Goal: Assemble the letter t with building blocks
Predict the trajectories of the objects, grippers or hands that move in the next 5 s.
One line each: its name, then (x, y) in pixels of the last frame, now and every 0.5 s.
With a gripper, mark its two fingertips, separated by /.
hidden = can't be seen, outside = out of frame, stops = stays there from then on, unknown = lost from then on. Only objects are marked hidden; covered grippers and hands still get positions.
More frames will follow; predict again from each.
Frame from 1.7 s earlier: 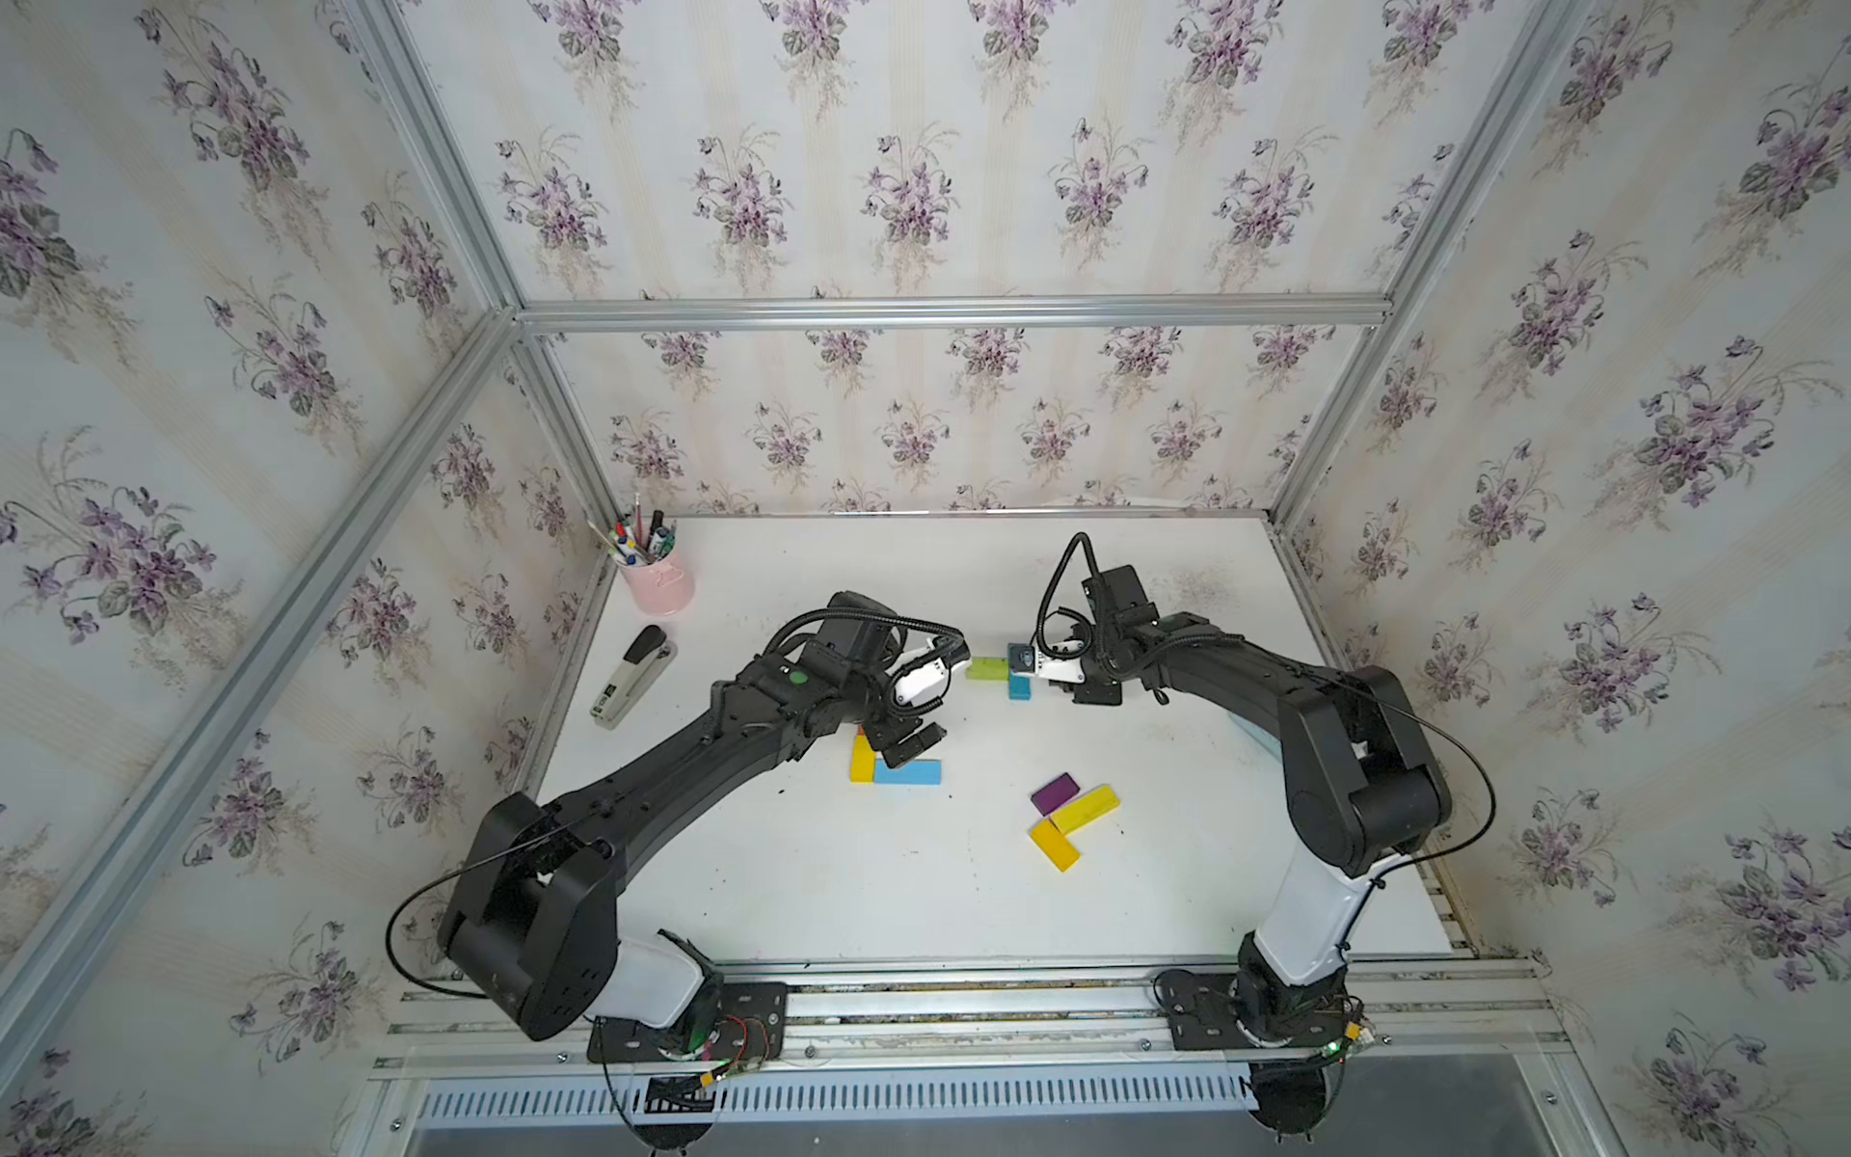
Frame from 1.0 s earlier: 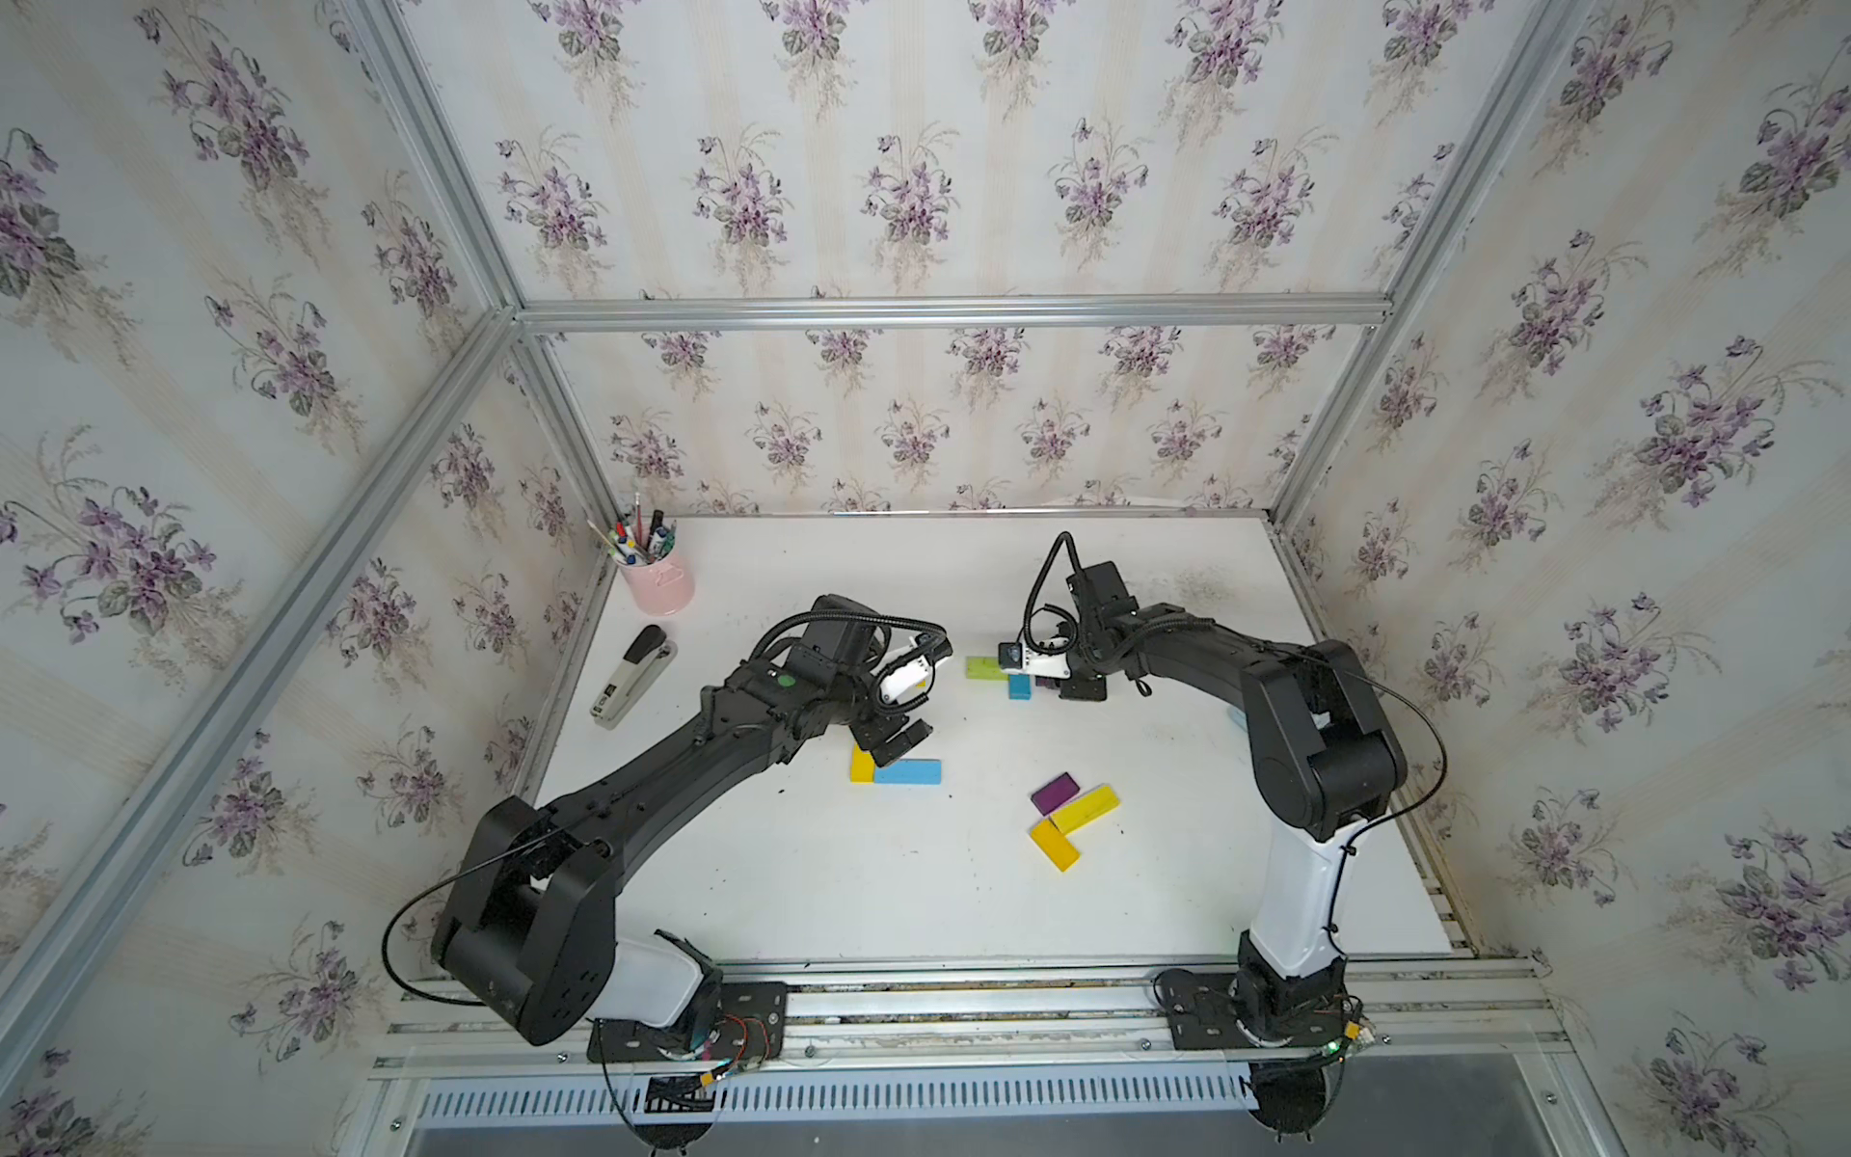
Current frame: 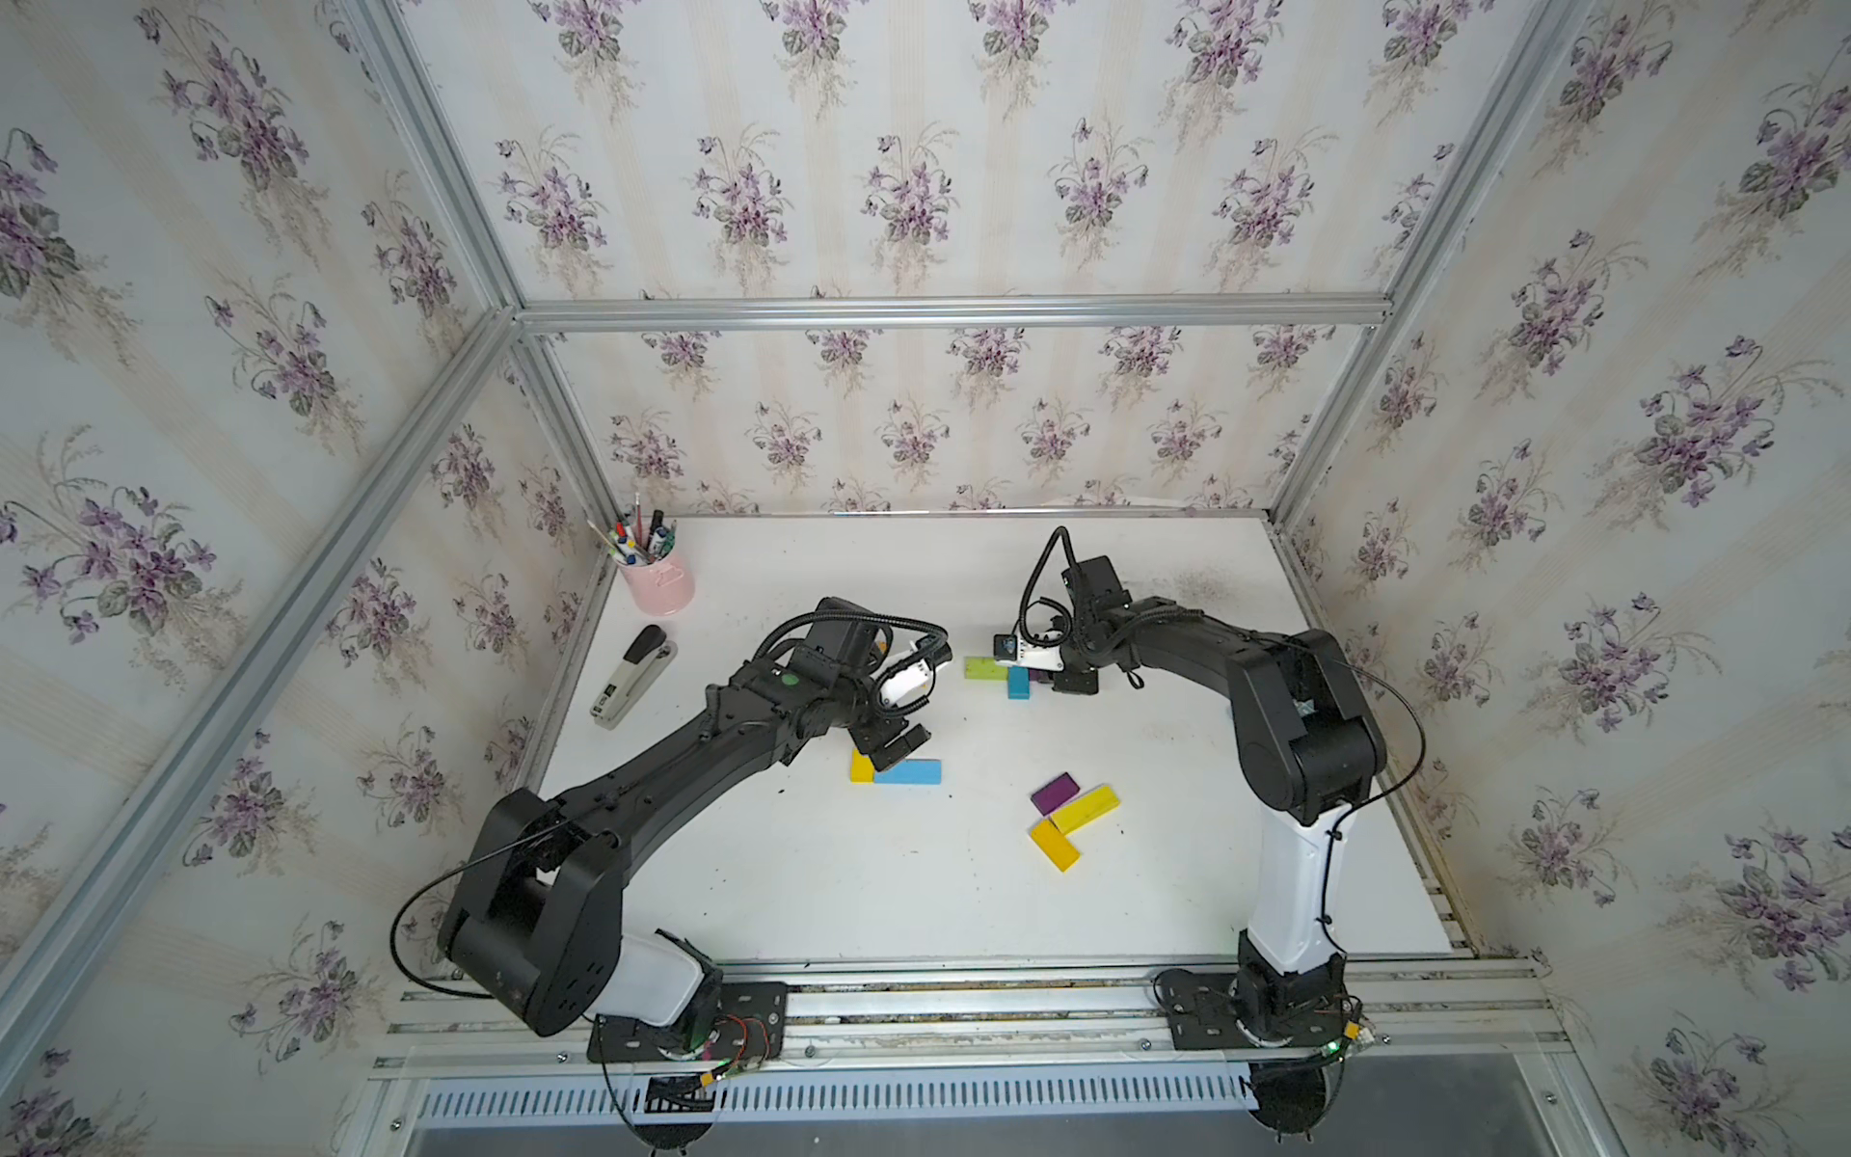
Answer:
right gripper: (1050, 686)/(1050, 659) (1054, 687)/(1056, 655) (1059, 688)/(1061, 651) (1063, 717)/(1078, 698) (1068, 746)/(1095, 745) (1049, 769)/(1086, 782) (1021, 786)/(1064, 808) (1023, 793)/(1060, 812) (1030, 793)/(1056, 810) (1029, 790)/(1055, 807) (1022, 775)/(1052, 787)

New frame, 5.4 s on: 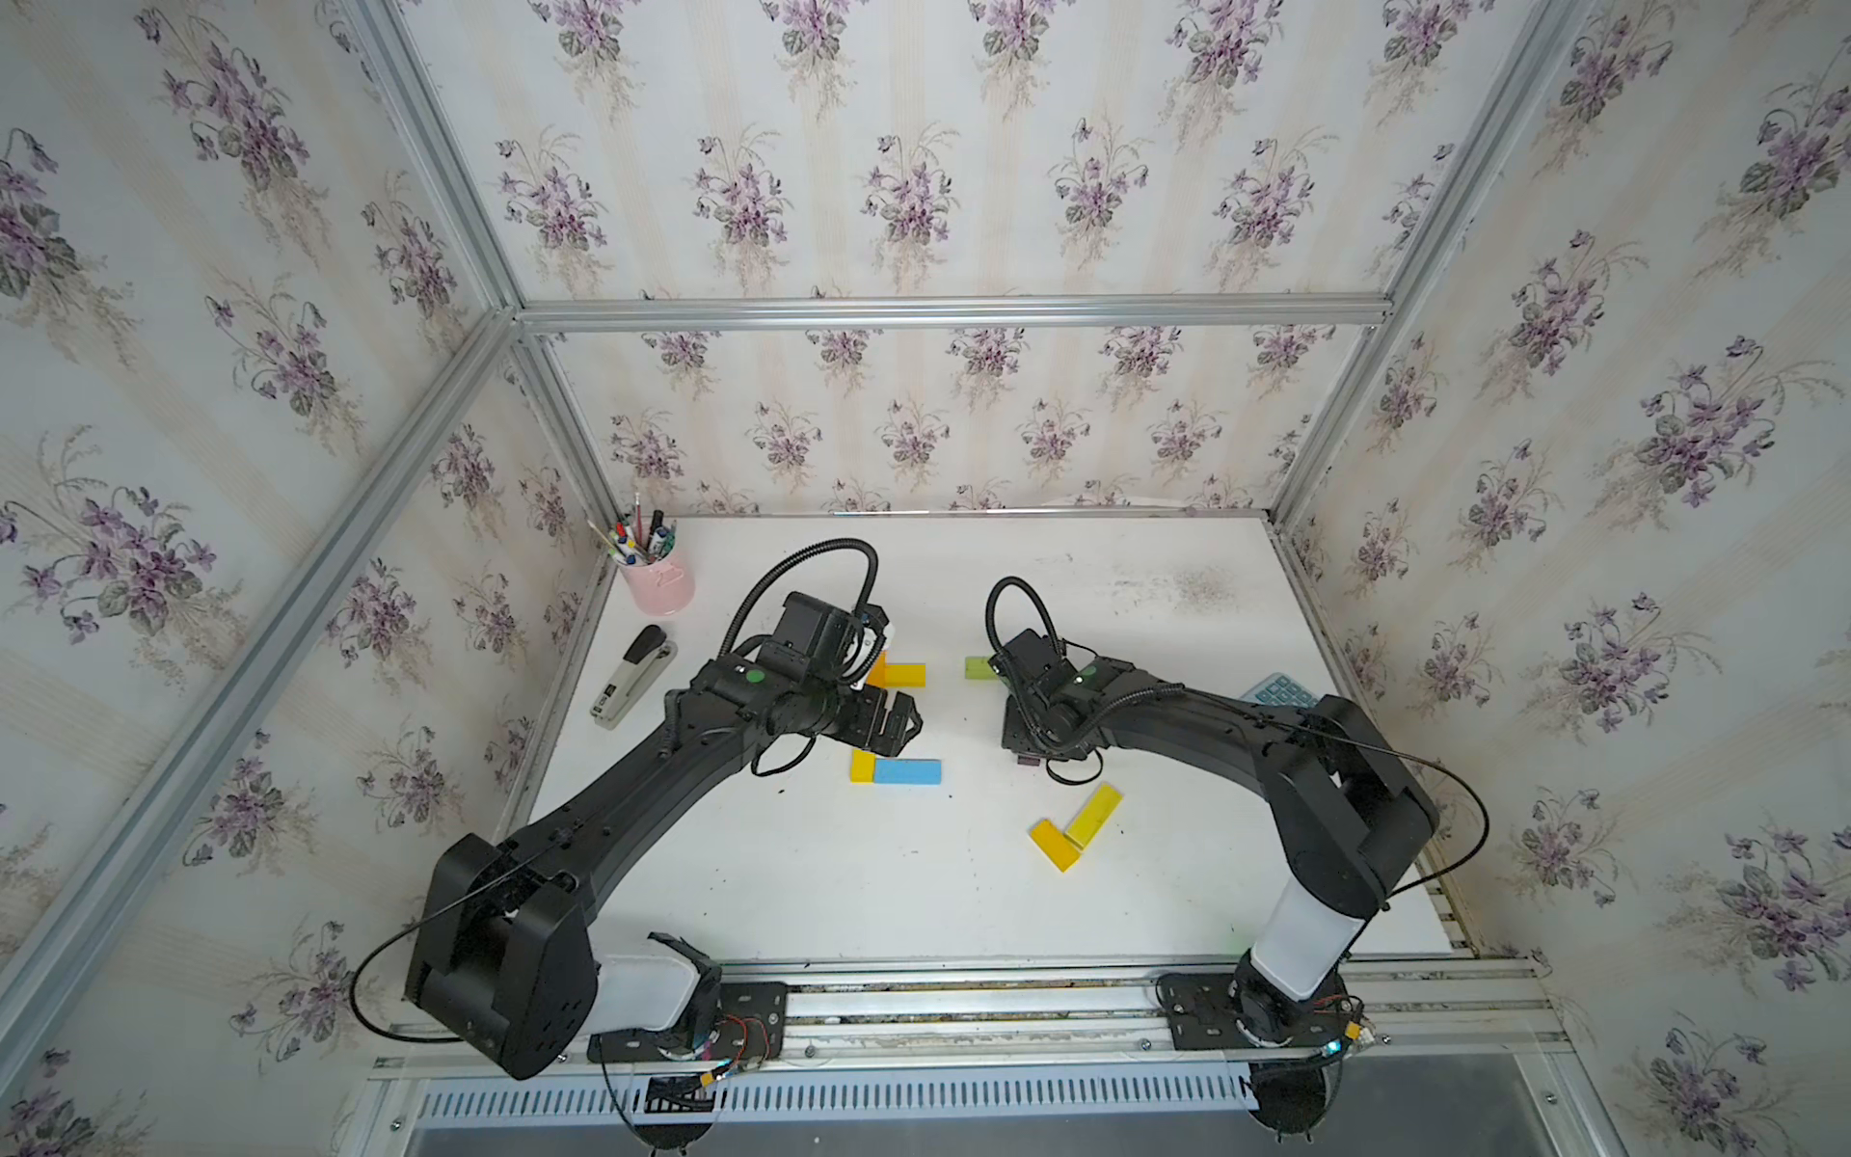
left gripper: (923, 723)/(908, 697) (923, 712)/(911, 686) (919, 710)/(908, 683) (917, 709)/(908, 683) (917, 709)/(908, 683) (919, 711)/(910, 685) (920, 712)/(911, 686) (922, 714)/(914, 686) (928, 719)/(915, 691) (938, 727)/(916, 701) (953, 822)/(929, 799)
right gripper: (1015, 749)/(1047, 752) (1015, 736)/(1047, 736) (1012, 729)/(1044, 732) (1010, 724)/(1042, 727) (1006, 720)/(1038, 723) (1006, 718)/(1038, 721) (1005, 716)/(1038, 718) (1004, 717)/(1038, 720) (1014, 737)/(1053, 740) (1032, 764)/(1072, 769) (1032, 827)/(1067, 836)

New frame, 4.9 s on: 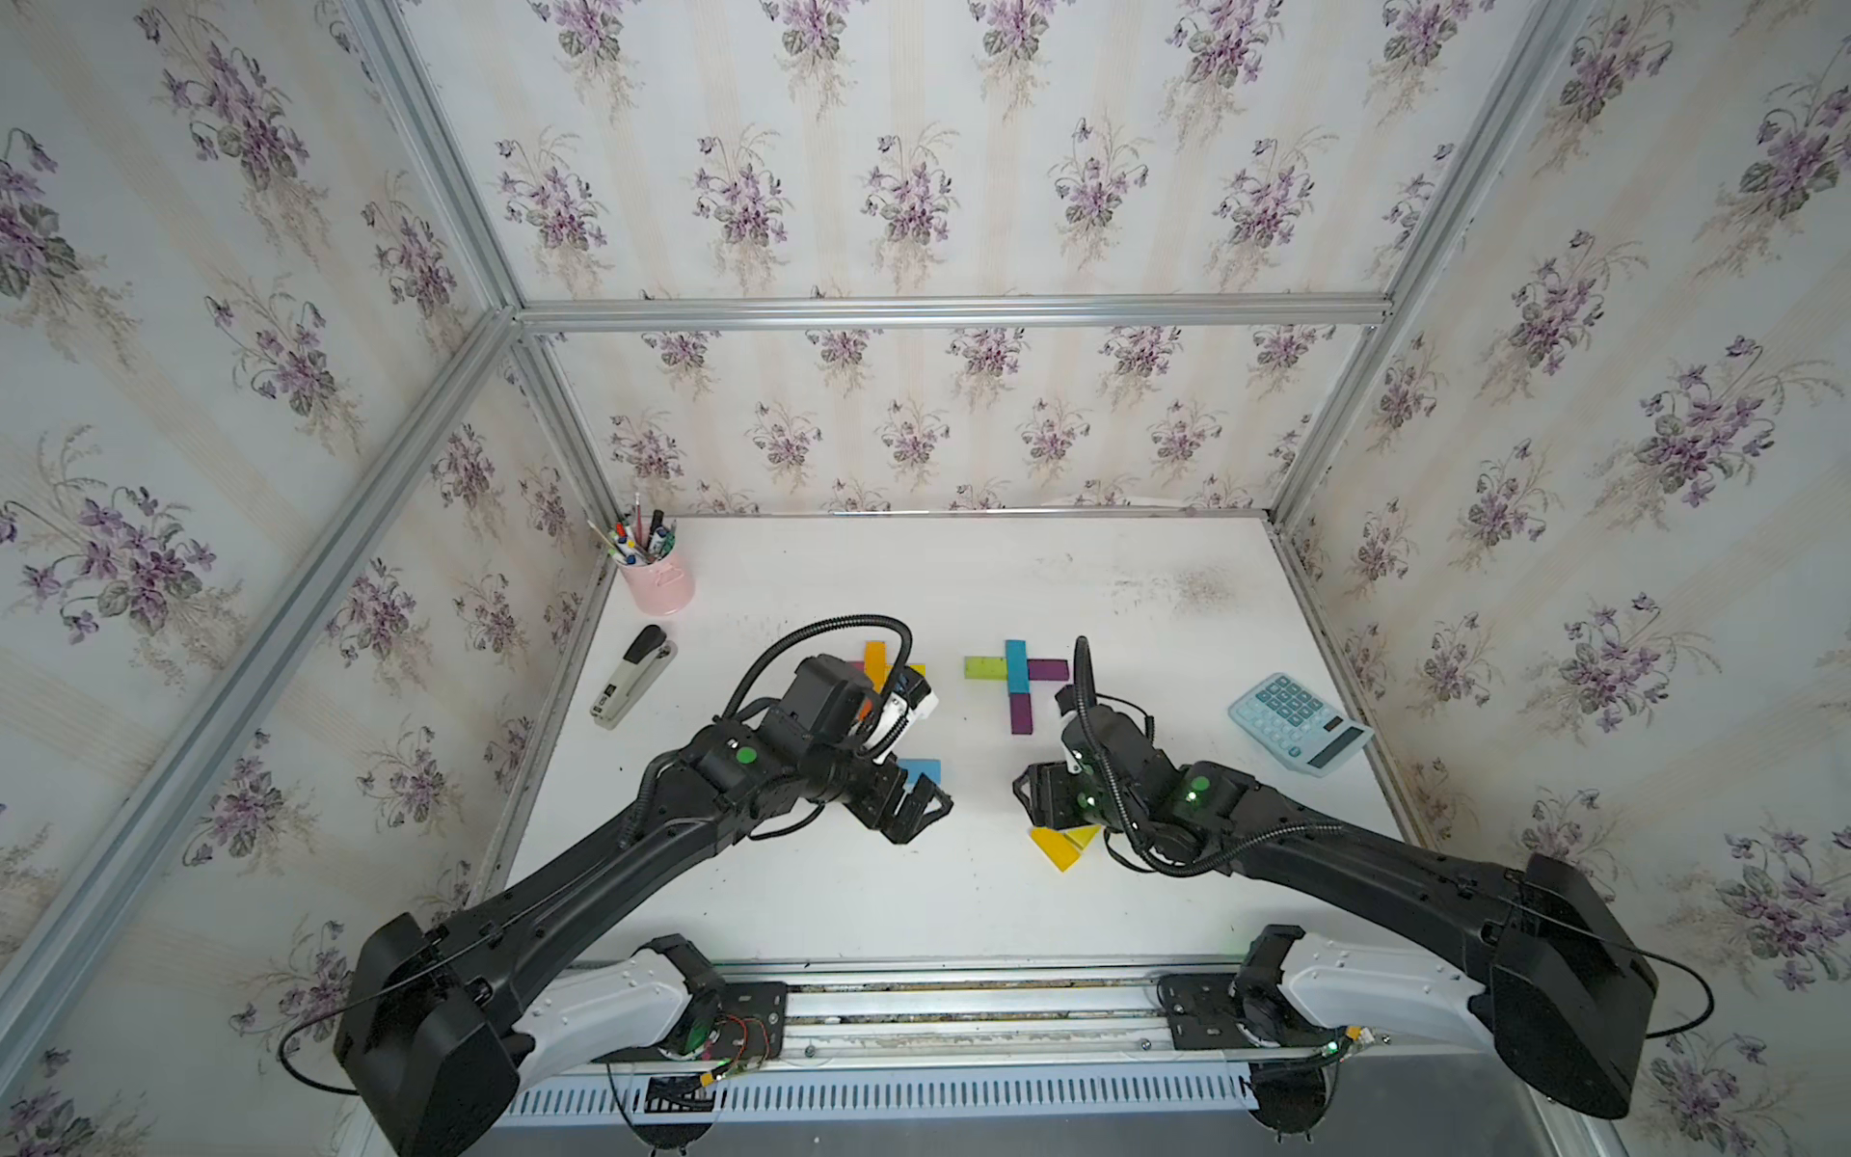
short orange-yellow block: (1056, 845) (1056, 845) (1056, 845) hidden hidden hidden (1044, 842) (1046, 815) (1042, 789) hidden hidden
left gripper: (952, 804)/(928, 781) (958, 895)/(933, 872) (966, 940)/(937, 920) (963, 926)/(936, 908) (960, 911)/(934, 897) (966, 902)/(940, 891) (960, 894)/(928, 882) (960, 841)/(928, 824) (963, 826)/(933, 806) stops
right gripper: (1030, 819)/(1064, 827) (1042, 862)/(1077, 869) (1047, 879)/(1082, 885) (1040, 874)/(1076, 875) (1032, 868)/(1070, 865) (1030, 868)/(1064, 862) (1024, 859)/(1059, 853) (1026, 818)/(1061, 817) (1022, 787)/(1057, 789) stops

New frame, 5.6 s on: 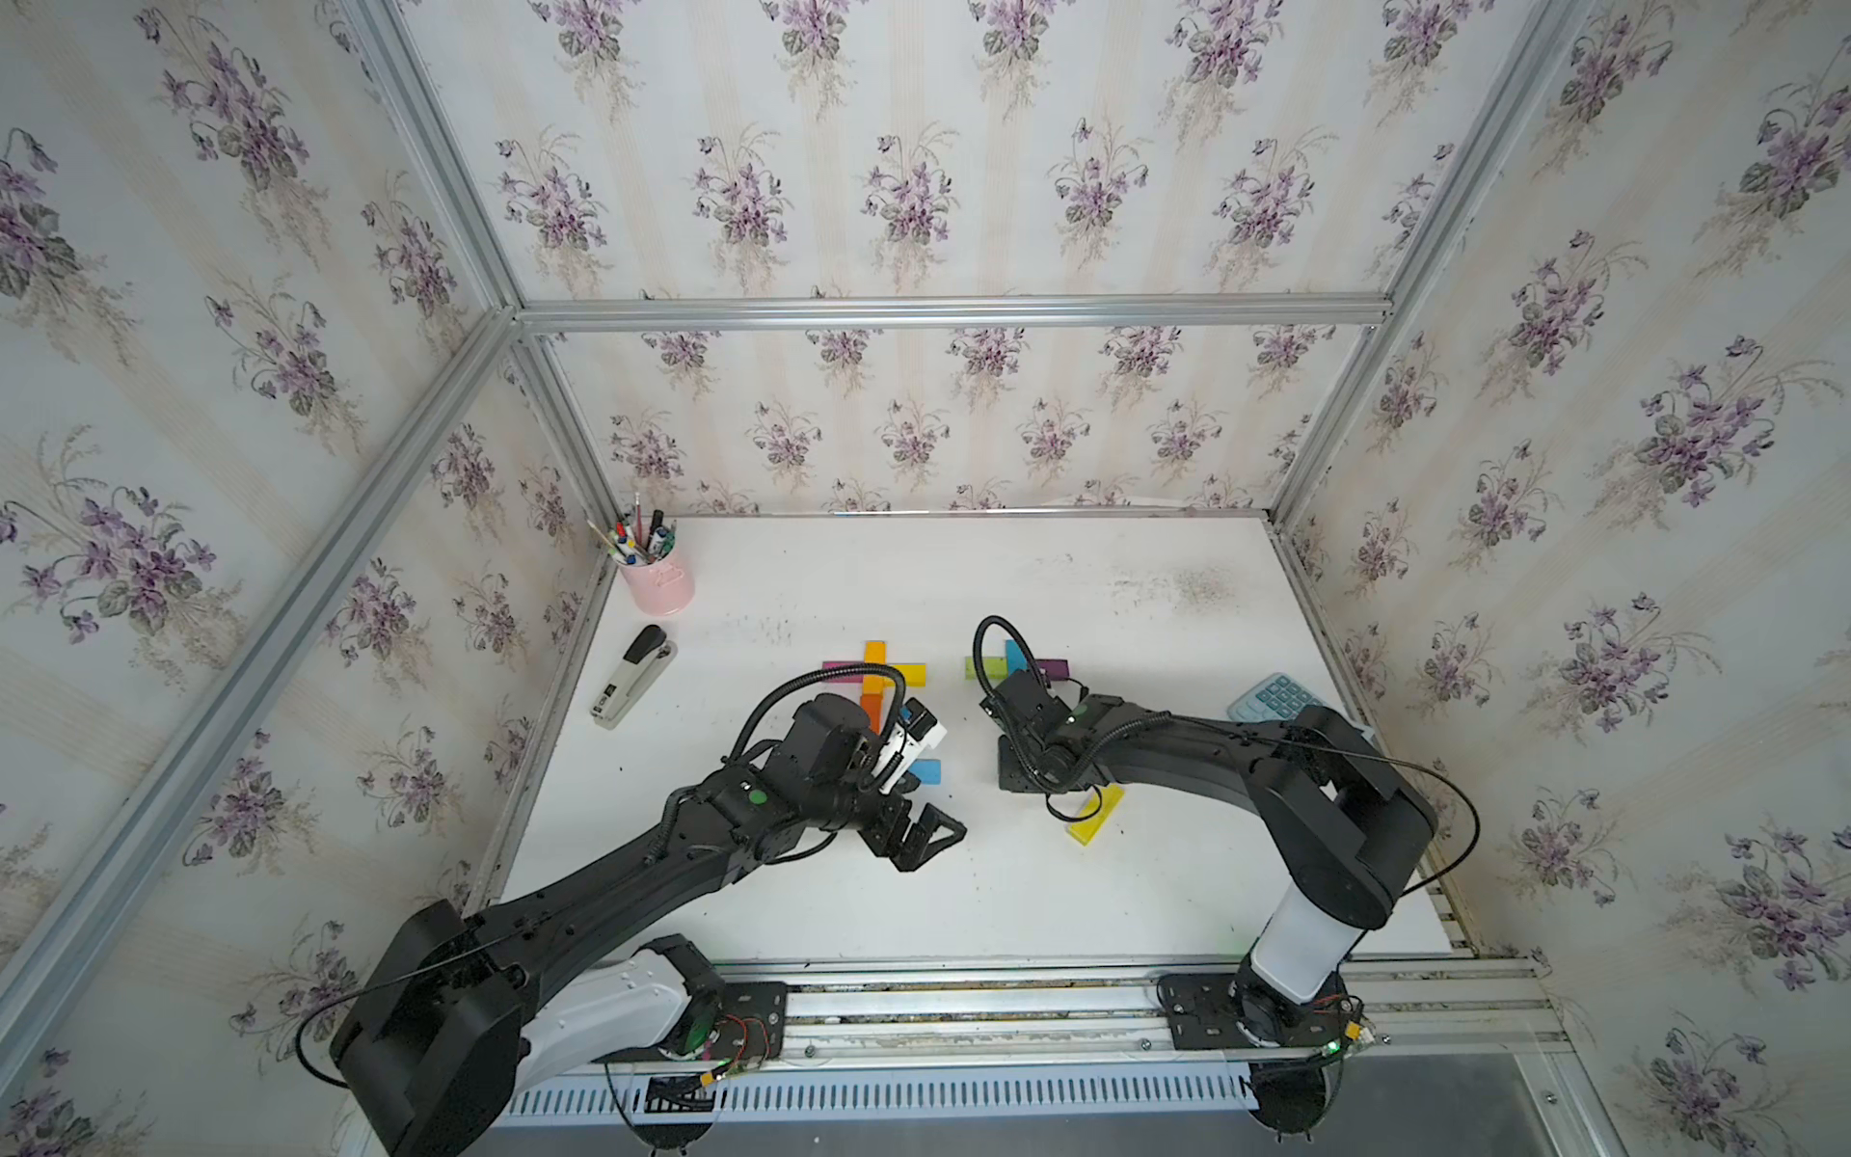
right gripper: (1006, 784)/(1041, 787) (1006, 778)/(1041, 781) (1006, 773)/(1041, 776) (1006, 769)/(1041, 772) (1006, 766)/(1041, 769) (1001, 762)/(1042, 767) (995, 758)/(1044, 761) (1004, 751)/(1039, 753) (1006, 749)/(1038, 752) (995, 721)/(1027, 724) (1068, 788)/(1096, 798)

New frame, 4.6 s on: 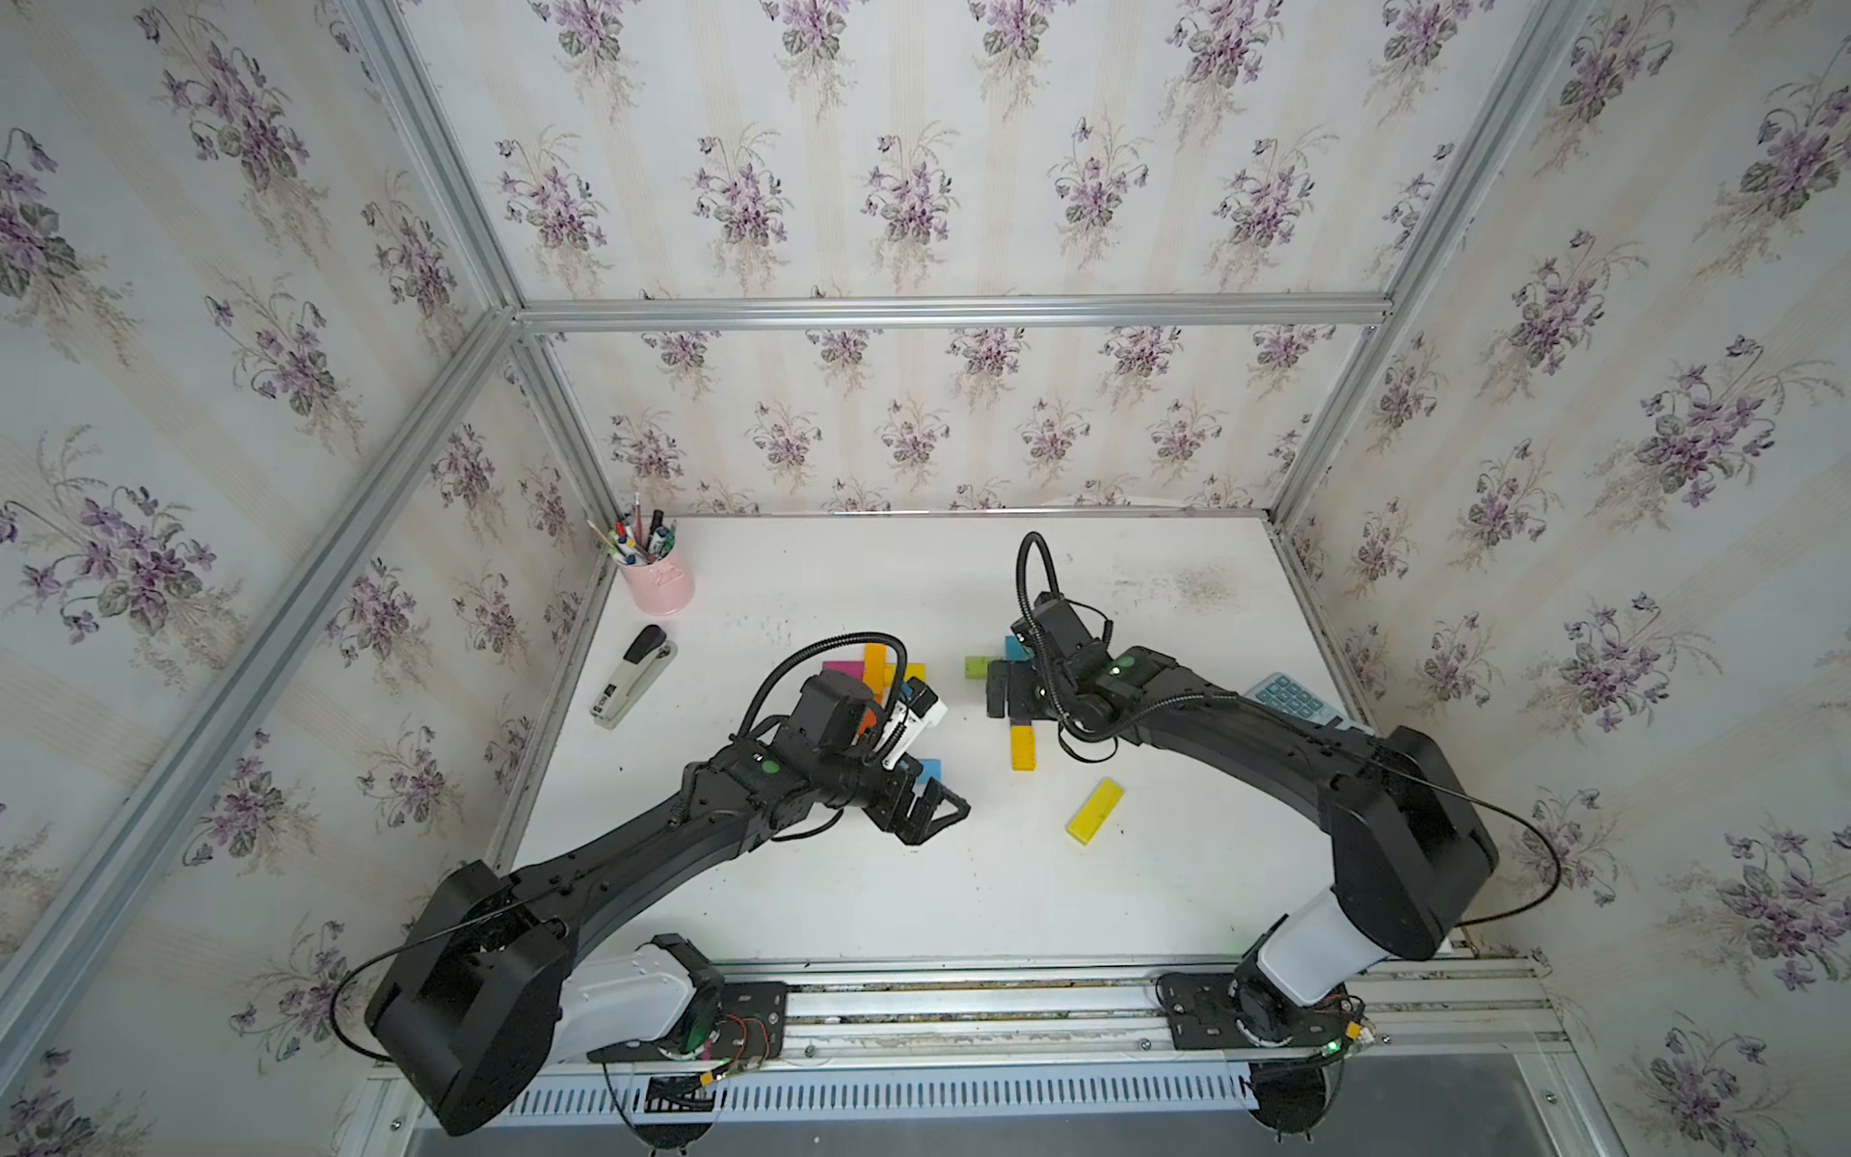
long yellow block: (1093, 813) (1093, 813) (1090, 813) (1085, 813) (1077, 810) (1075, 810) (1075, 812) (1081, 808) (1091, 769) (1096, 739) (1083, 750)
right gripper: (992, 714)/(1024, 717) (1087, 807)/(1114, 819) (1088, 803)/(1118, 819) (1070, 795)/(1102, 810) (1063, 799)/(1097, 809) (1057, 806)/(1093, 813) (1054, 812)/(1092, 817) (1059, 809)/(1098, 810) (1077, 776)/(1107, 765) (1089, 752)/(1109, 730) (1079, 767)/(1091, 738)

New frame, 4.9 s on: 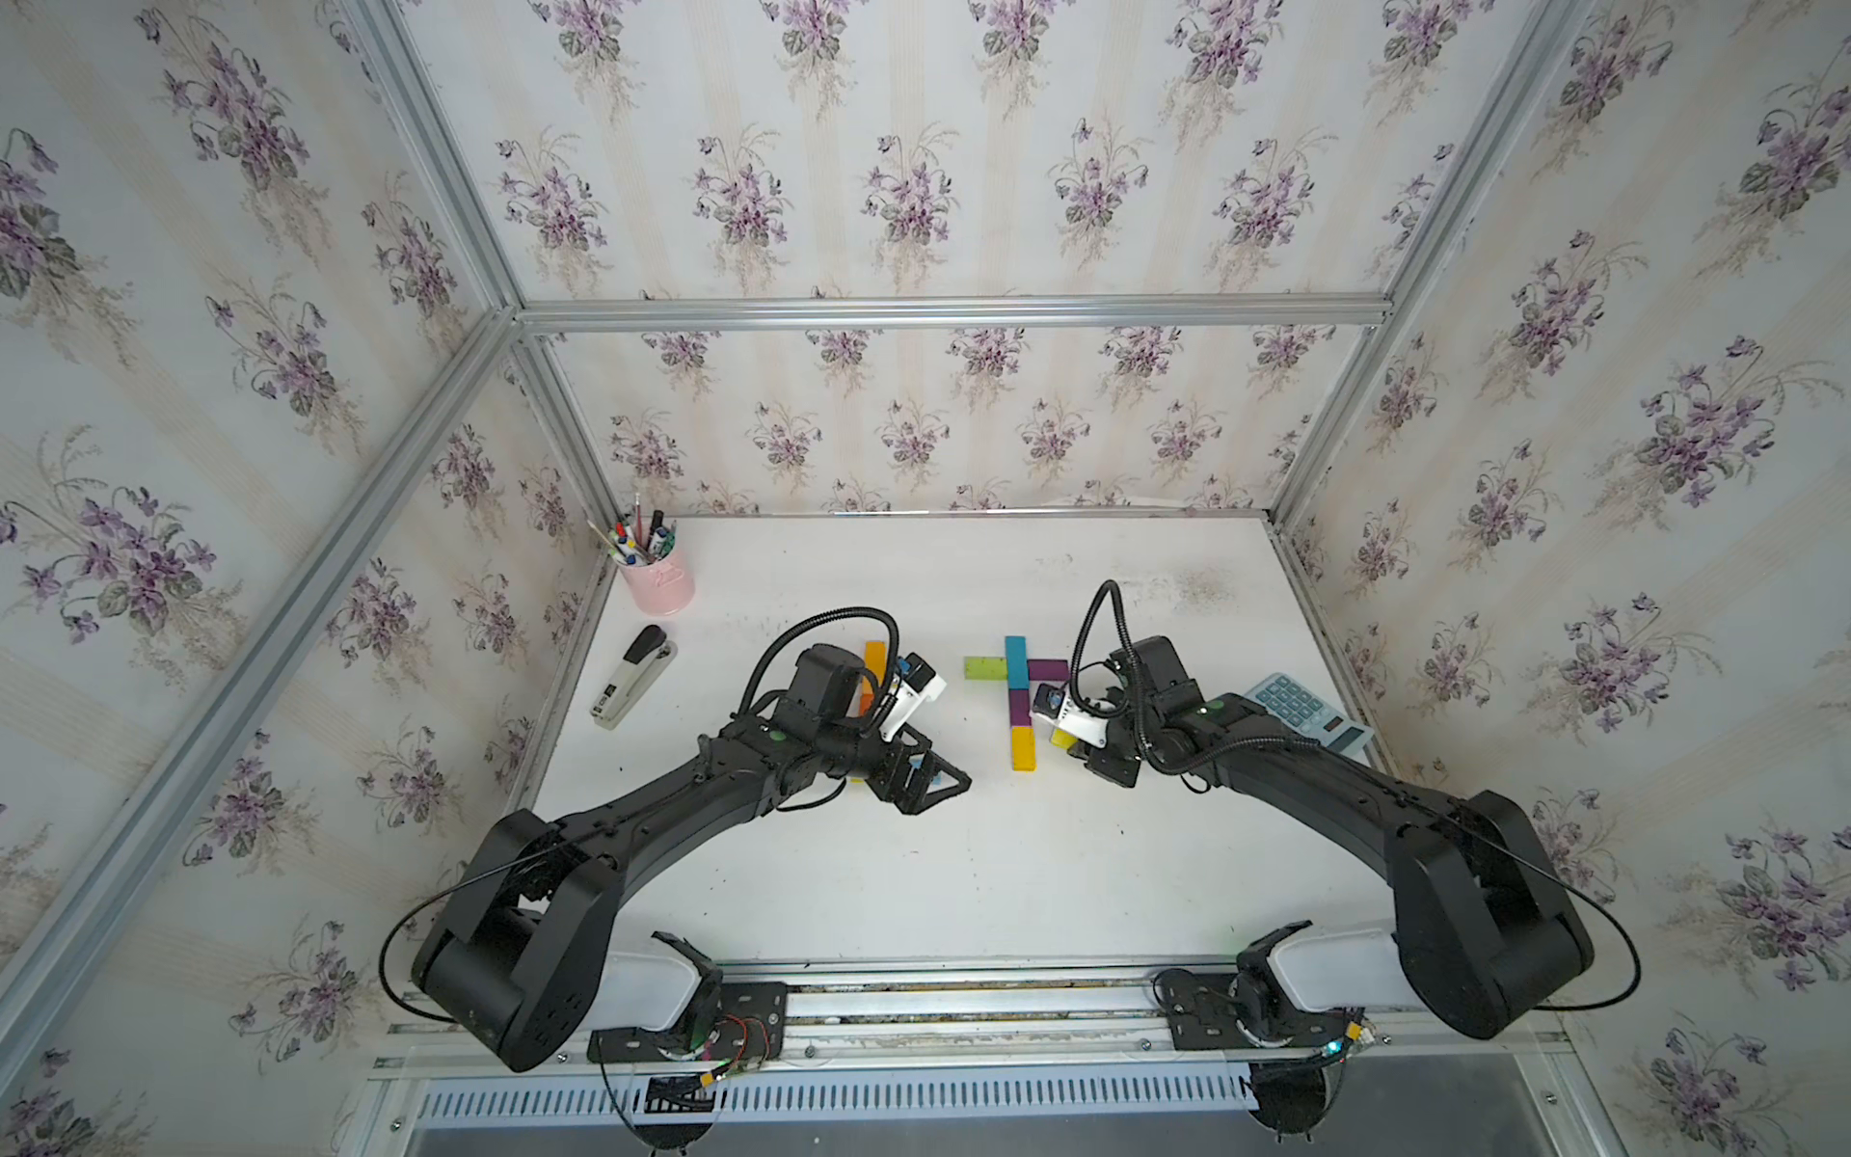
left gripper: (972, 781)/(940, 758) (954, 772)/(920, 749) (952, 769)/(917, 746) (952, 771)/(917, 747) (952, 772)/(917, 749) (956, 771)/(923, 748) (972, 767)/(943, 746) (996, 768)/(968, 746) (1008, 769)/(981, 745) stops

